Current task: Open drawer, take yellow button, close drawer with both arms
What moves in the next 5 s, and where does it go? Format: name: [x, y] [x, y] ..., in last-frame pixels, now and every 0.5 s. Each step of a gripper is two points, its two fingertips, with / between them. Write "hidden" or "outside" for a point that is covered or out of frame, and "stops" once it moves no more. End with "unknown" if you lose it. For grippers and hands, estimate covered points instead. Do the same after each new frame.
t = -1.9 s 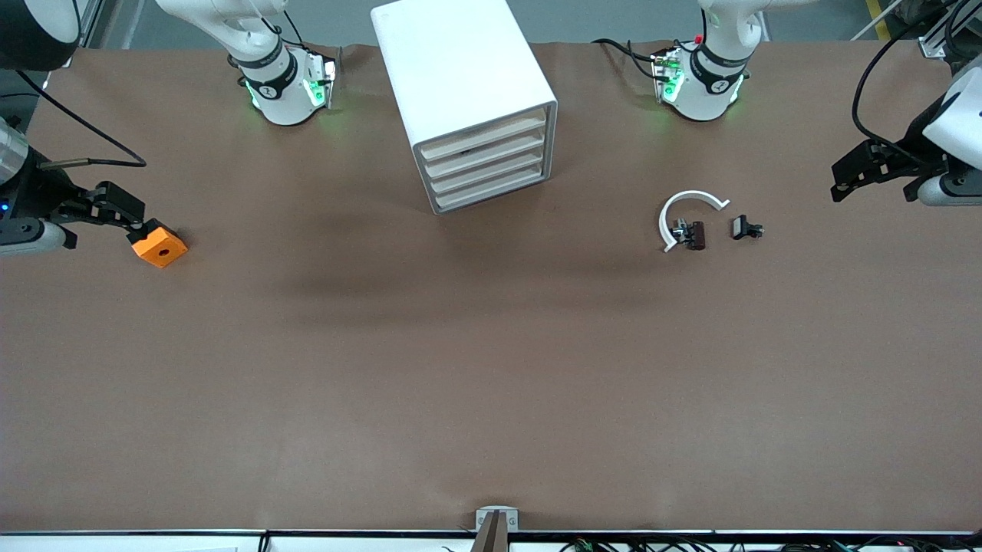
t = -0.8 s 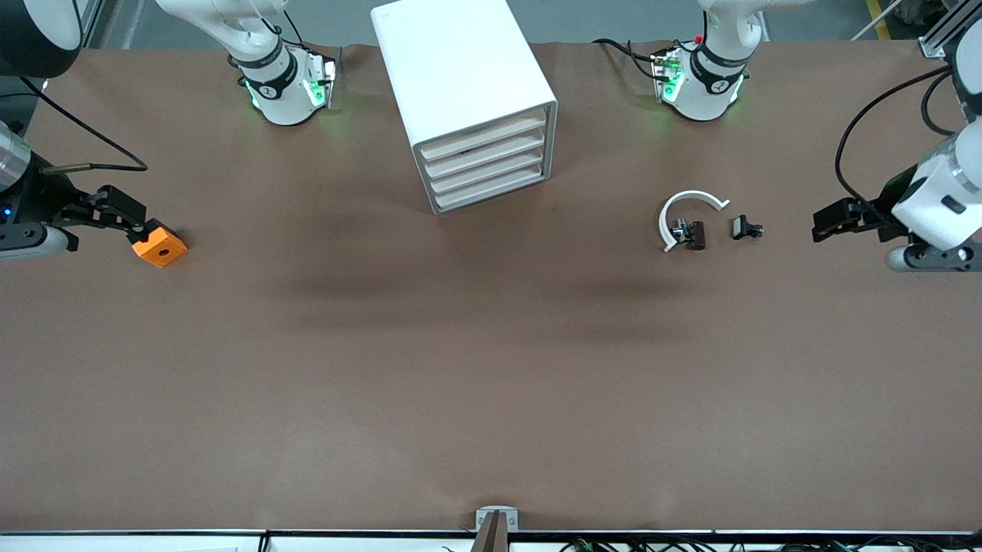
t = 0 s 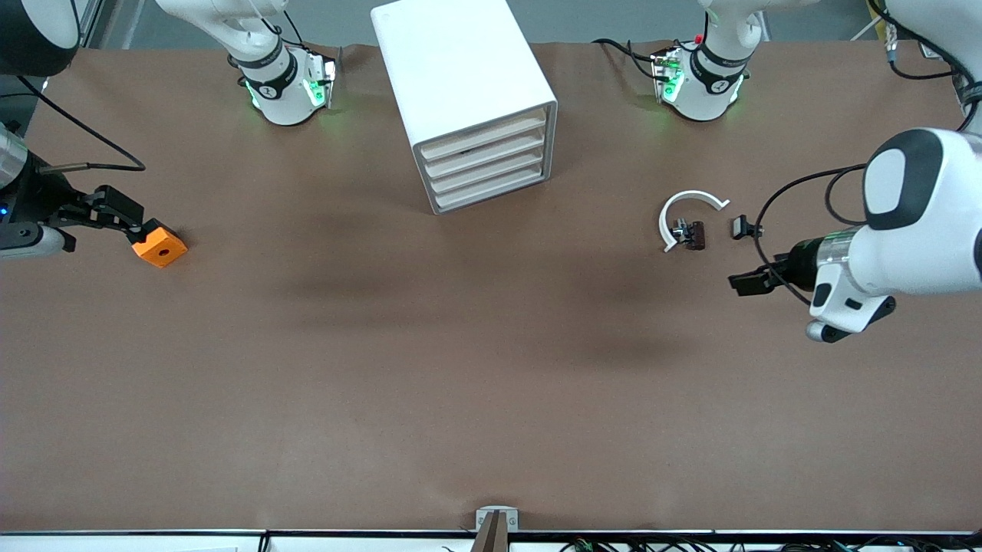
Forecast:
robot's left gripper: [736, 281]/[778, 262] [690, 295]/[720, 260] [655, 297]/[668, 252] [654, 259]/[671, 214] [639, 247]/[653, 202] [619, 239]/[627, 197] [589, 231]/[593, 194] [555, 215]/[554, 182] [524, 184]/[522, 162] [508, 161]/[506, 140] [500, 142]/[498, 127]

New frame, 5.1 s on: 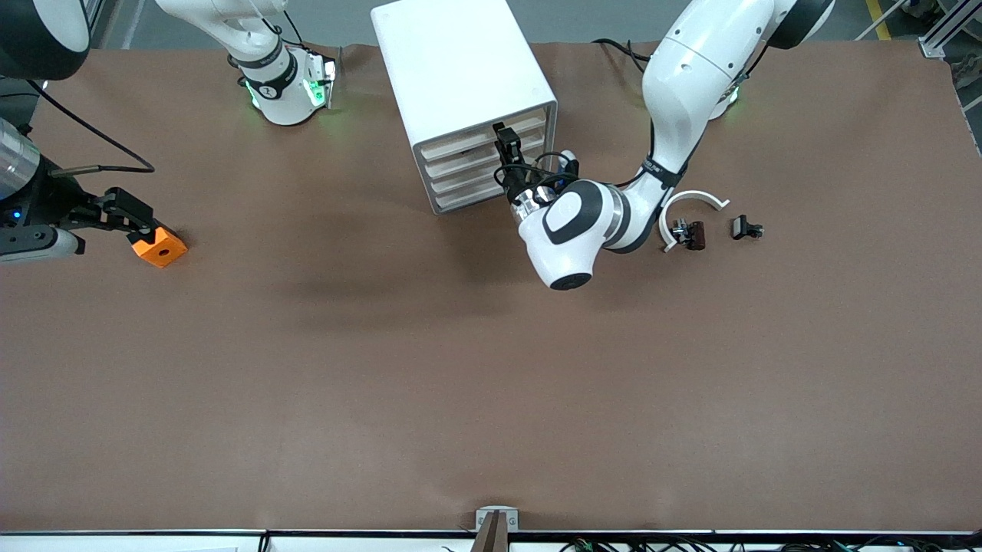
white top drawer: [474, 89] [484, 117] [493, 144] [498, 163] [500, 170] stops
yellow button with dark body: hidden hidden [499, 161] [503, 179] stops
robot's left gripper: [498, 140]/[496, 124] [500, 141]/[500, 136] [524, 185]/[523, 181] [539, 215]/[538, 202] [560, 251]/[559, 217] [638, 313]/[637, 270] [711, 336]/[709, 288] [736, 333]/[760, 291] [699, 322]/[736, 291] [674, 309]/[715, 284] [668, 268]/[709, 246]
robot's right gripper: [86, 248]/[151, 239] [86, 248]/[151, 239] [87, 249]/[153, 239] [132, 252]/[196, 237] [150, 237]/[212, 222] [211, 201]/[270, 206] [303, 153]/[356, 170] [393, 142]/[434, 174] [450, 155]/[480, 192] [463, 173]/[490, 210] [475, 182]/[502, 218]

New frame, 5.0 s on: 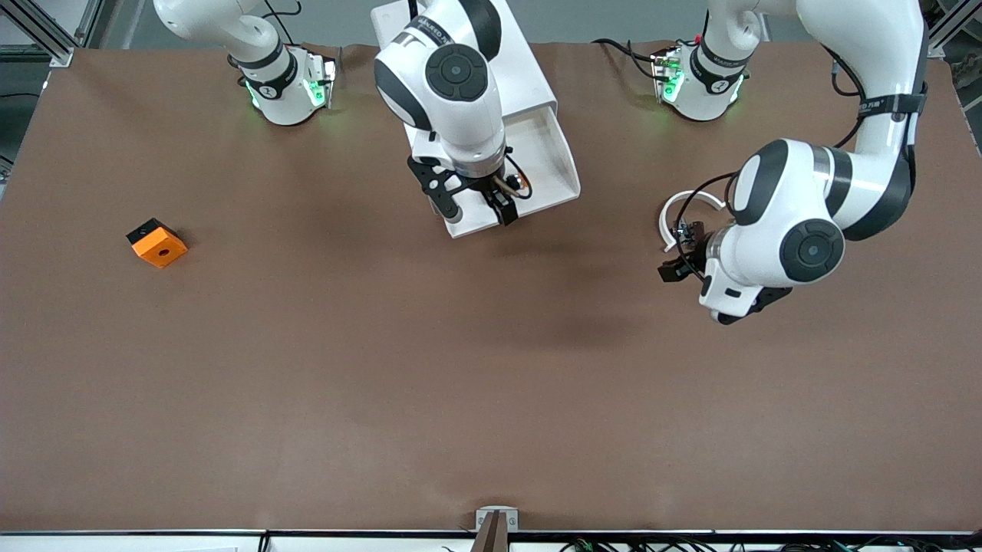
white top drawer: [500, 170] [500, 170] [500, 170] [500, 170] [500, 170] [500, 169] [490, 143] [482, 116] [475, 90] stops
yellow button with dark body: [505, 187] [505, 187] [505, 187] [504, 185] [498, 183] [387, 187] [249, 228] [229, 261] [210, 294] [213, 290] [223, 297]
robot's left gripper: [667, 266]/[709, 244] [642, 255]/[686, 238] [639, 253]/[681, 233] [630, 257]/[672, 237] [584, 254]/[625, 235] [543, 233]/[584, 216] [504, 201]/[544, 183] [480, 166]/[518, 148] [478, 161]/[515, 140] [529, 227]/[564, 199] [635, 296]/[667, 261]
robot's right gripper: [476, 181]/[503, 217] [483, 178]/[511, 213] [491, 184]/[509, 207] [496, 187]/[509, 201] [481, 183]/[496, 197] [369, 194]/[391, 204] [224, 242]/[249, 244] [182, 282]/[205, 282] [200, 308]/[221, 307] [203, 299]/[222, 299] [212, 304]/[230, 305]

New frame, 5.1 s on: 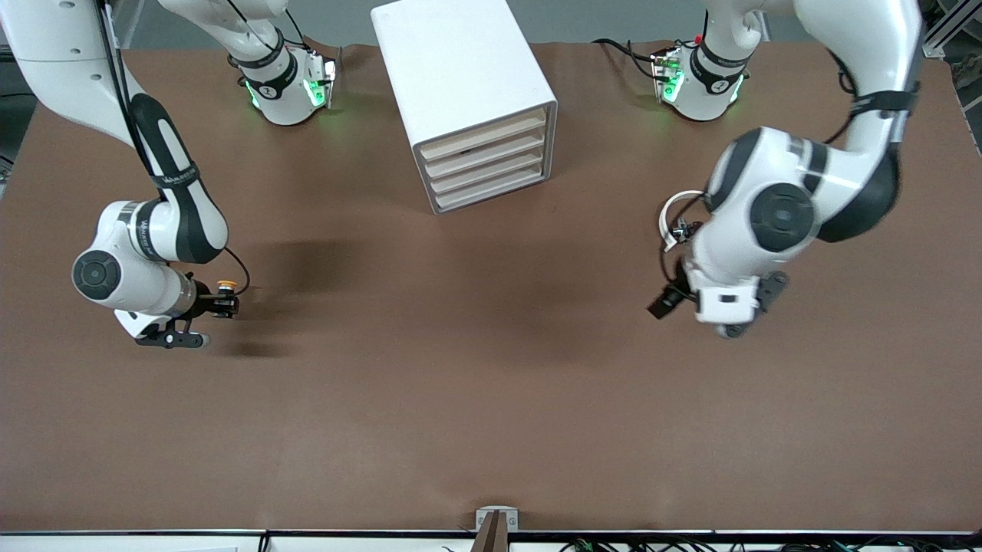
robot's left gripper: [656, 305]/[689, 271] [760, 314]/[796, 280] [812, 295]/[858, 269] [876, 233]/[939, 220] [866, 186]/[931, 180] [831, 173]/[896, 172] [824, 179]/[887, 179] stops
robot's right gripper: [215, 307]/[232, 308] [222, 313]/[239, 314] [221, 313]/[241, 314] [199, 324]/[239, 326] [196, 307]/[240, 307] [199, 281]/[248, 282] [157, 247]/[214, 248] [133, 229]/[194, 229] [125, 230]/[187, 229] [119, 231]/[182, 229] [107, 231]/[169, 230]

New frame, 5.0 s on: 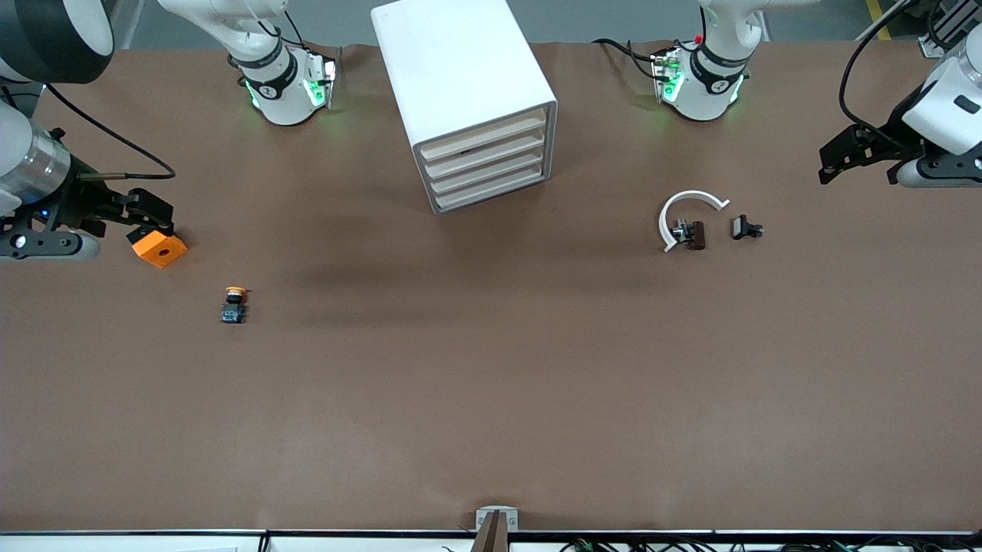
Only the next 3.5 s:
robot's right gripper: [106, 231]/[169, 230] [111, 231]/[174, 230] [112, 231]/[174, 230] [78, 232]/[139, 231] [66, 232]/[128, 232] [55, 232]/[118, 232] stops

